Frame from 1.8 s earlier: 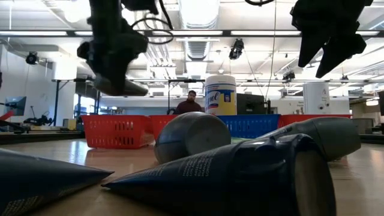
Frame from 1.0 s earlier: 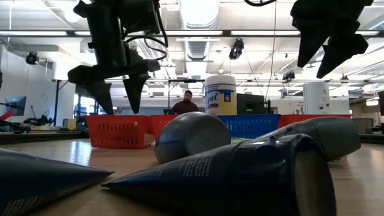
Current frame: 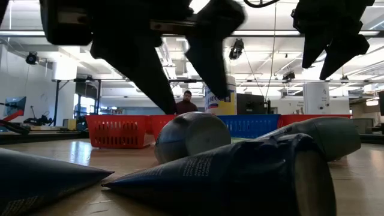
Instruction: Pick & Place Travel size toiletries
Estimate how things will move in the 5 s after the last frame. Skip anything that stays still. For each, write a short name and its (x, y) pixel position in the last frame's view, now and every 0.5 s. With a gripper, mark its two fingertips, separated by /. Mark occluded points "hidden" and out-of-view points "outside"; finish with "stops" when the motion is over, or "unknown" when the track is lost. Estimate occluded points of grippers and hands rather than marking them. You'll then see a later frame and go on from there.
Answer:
gray bottle: (193, 140) (178, 141) (162, 137) (142, 116) (128, 110) (125, 122) stops
dark blue tube: (231, 180) (227, 180) (223, 181) stops
robot's left gripper: (218, 99)/(166, 110) (200, 145)/(139, 159) (174, 132)/(143, 140) (142, 73)/(160, 65) (130, 112)/(152, 105) (184, 55)/(194, 35) (150, 56)/(87, 26) (159, 67)/(125, 58) (277, 62)/(287, 48) (303, 114)/(316, 111) (296, 151)/(303, 158)
robot's right gripper: (305, 69)/(321, 80) (308, 69)/(324, 80) (309, 70)/(324, 81) (304, 70)/(320, 80) (305, 70)/(321, 81) (309, 70)/(322, 81) (328, 48)/(328, 72) outside/(371, 89) (377, 26)/(368, 56) (370, 16)/(367, 46) (369, 21)/(368, 48)

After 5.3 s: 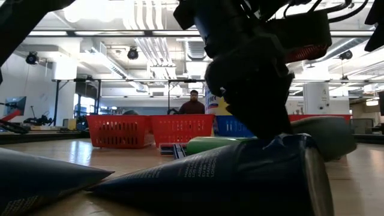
gray bottle: (303, 140) (215, 65) (131, 73) (121, 106) (139, 106) (149, 113) (148, 112) stops
robot's left gripper: (288, 156)/(291, 163) (216, 73)/(229, 69) (126, 84)/(145, 79) (114, 114)/(135, 110) (124, 94)/(149, 88) (126, 91)/(149, 86) (139, 102)/(161, 98) (140, 115)/(159, 114) (151, 87)/(167, 78) (140, 62)/(139, 44) (73, 39)/(44, 12)
robot's right gripper: (369, 25)/(368, 50) (368, 31)/(369, 54) (361, 39)/(367, 60) (358, 39)/(367, 60) (361, 35)/(366, 58) (360, 34)/(366, 57) (359, 32)/(366, 57) (363, 38)/(370, 61) (367, 41)/(373, 63) (375, 21)/(378, 63) (266, 60)/(302, 96)

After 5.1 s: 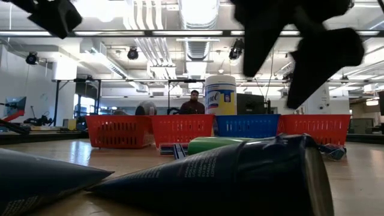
green bottle: (228, 148) (228, 148) (232, 146) (295, 55) (301, 83) (307, 111) (312, 133) stops
dark blue tube: (39, 179) (39, 179) (39, 179) (39, 179) (39, 179) (39, 179) (39, 179) (39, 179) (56, 159) (146, 55) (179, 81)
robot's left gripper: (64, 37)/(32, 10) (58, 36)/(29, 8) (59, 37)/(29, 12) (76, 35)/(56, 15) (79, 35)/(60, 14) (49, 59)/outside (49, 75)/outside (53, 130)/outside outside (180, 59)/(164, 51) (185, 87)/(193, 80)
robot's right gripper: (250, 77)/(290, 107) (227, 155)/(275, 158) (249, 168)/(265, 166) (289, 63)/(302, 65) (287, 109)/(306, 111) (268, 86)/(295, 94) (292, 66)/(329, 75) (312, 56)/(348, 65) (320, 55)/(354, 66) (314, 46)/(346, 59) (300, 33)/(328, 50)

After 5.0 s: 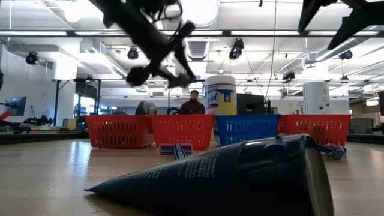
dark blue tube: (179, 81) (187, 118) (190, 121) (190, 121) (191, 125) (191, 125) (191, 125) (190, 126) (190, 127) (189, 129) (186, 133)
robot's left gripper: (185, 87)/(193, 80) (180, 105)/(194, 95) (184, 74)/(198, 62) (194, 102)/(209, 93) (202, 110)/(218, 105) (194, 107)/(207, 105) (188, 116)/(193, 121) (188, 114)/(194, 121) (184, 118)/(192, 124) (185, 123)/(194, 127) (188, 136)/(199, 136)
robot's right gripper: (300, 33)/(328, 50) (301, 39)/(329, 54) (301, 39)/(329, 55) (299, 40)/(328, 55) (300, 41)/(329, 56) (301, 43)/(330, 58) (300, 42)/(329, 58) (302, 43)/(327, 58) (303, 43)/(325, 57) (302, 40)/(322, 55) (301, 34)/(318, 49)

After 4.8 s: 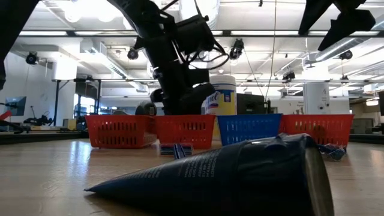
dark blue tube: (188, 130) (183, 136) (183, 137) (183, 137) hidden hidden hidden (183, 137) stops
dark blue tube: (223, 181) (223, 181) (223, 181) (222, 181) (218, 180) (214, 180) (205, 105) (196, 74) (188, 112) (184, 123) (183, 124)
robot's left gripper: (186, 129)/(197, 131) (189, 123)/(202, 121) (201, 66)/(199, 55) (219, 81)/(193, 66) (245, 122)/(153, 121) (245, 190)/outside (210, 103)/(211, 100) (200, 80)/(205, 78) (182, 116)/(194, 114) (199, 99)/(212, 94) (183, 114)/(157, 120)
robot's right gripper: (301, 36)/(319, 51) (302, 34)/(319, 49) (305, 34)/(317, 48) (308, 32)/(323, 49) (312, 34)/(329, 52) (314, 43)/(331, 58) (315, 32)/(330, 50) (309, 25)/(323, 44) (309, 26)/(323, 44) (311, 26)/(324, 45) (312, 25)/(325, 45)

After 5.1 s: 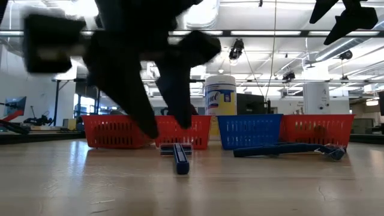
blue disposable razor: (179, 155) (180, 155) (178, 155) (253, 61) (245, 100) (239, 109) (246, 130) (249, 138) stops
robot's left gripper: (186, 127)/(158, 135) (183, 147)/(157, 152) (174, 155)/(164, 157) (251, 67)/(254, 64) (242, 101)/(245, 99) (233, 109)/(239, 105) (246, 93)/(255, 86) (237, 59)/(245, 46) (125, 38)/(126, 23) (102, 31)/(103, 20) (102, 40)/(103, 31)
robot's right gripper: (312, 25)/(325, 45) (313, 30)/(327, 49) (315, 31)/(328, 49) (315, 16)/(328, 39) (312, 17)/(326, 39) (312, 18)/(326, 39) (318, 16)/(330, 40) (340, 37)/(328, 64) (352, 70)/(317, 96) (324, 138)/(303, 140) (308, 160)/(298, 158)

